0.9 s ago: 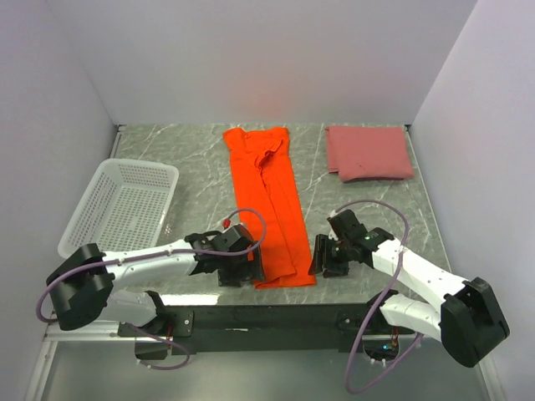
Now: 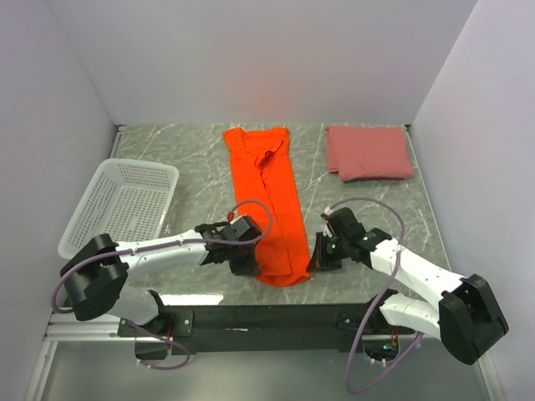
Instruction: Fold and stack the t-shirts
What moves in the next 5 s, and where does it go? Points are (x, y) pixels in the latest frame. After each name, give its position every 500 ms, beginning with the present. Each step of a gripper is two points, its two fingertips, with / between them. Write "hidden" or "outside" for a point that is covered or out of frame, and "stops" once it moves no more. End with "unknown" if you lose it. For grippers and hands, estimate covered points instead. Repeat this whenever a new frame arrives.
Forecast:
orange t-shirt: (269, 203) (266, 181) (265, 177) (264, 175) (265, 175) (268, 184) (269, 192) (266, 182) (264, 178) (264, 178) (278, 174)
robot's left gripper: (257, 273)/(257, 273) (251, 203)/(251, 203) (232, 182)/(250, 171) (229, 228)/(250, 218) (245, 221)/(245, 221) (247, 246)/(247, 246) (242, 190)/(242, 190) (235, 156)/(237, 155) (215, 167)/(237, 154) (195, 195)/(218, 180) (185, 194)/(209, 177)
robot's right gripper: (307, 269)/(307, 269) (293, 196)/(293, 196) (283, 160)/(292, 165) (296, 211)/(306, 215) (295, 217)/(295, 217) (308, 241)/(308, 241) (303, 183)/(303, 183) (286, 145)/(290, 148) (287, 162)/(302, 166) (281, 173)/(298, 175) (291, 176)/(291, 176)

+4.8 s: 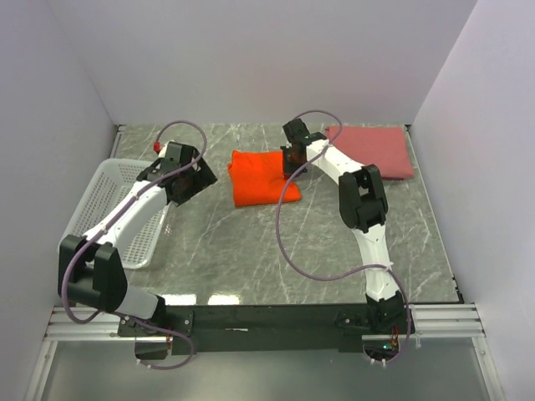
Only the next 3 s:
orange t-shirt: (264, 178) (307, 166) (340, 156) (353, 145) (362, 146) (364, 150) (364, 150)
robot's left gripper: (189, 197)/(213, 181) (179, 192)/(203, 175) (175, 190)/(199, 173) (173, 190)/(196, 172) (174, 194)/(198, 176) (171, 186)/(195, 168) (150, 187)/(173, 166)
robot's right gripper: (287, 178)/(287, 178) (318, 156)/(318, 156) (355, 131)/(355, 131) (371, 115)/(371, 115) (390, 140)/(393, 141) (376, 154)/(398, 164) (376, 170)/(398, 182)

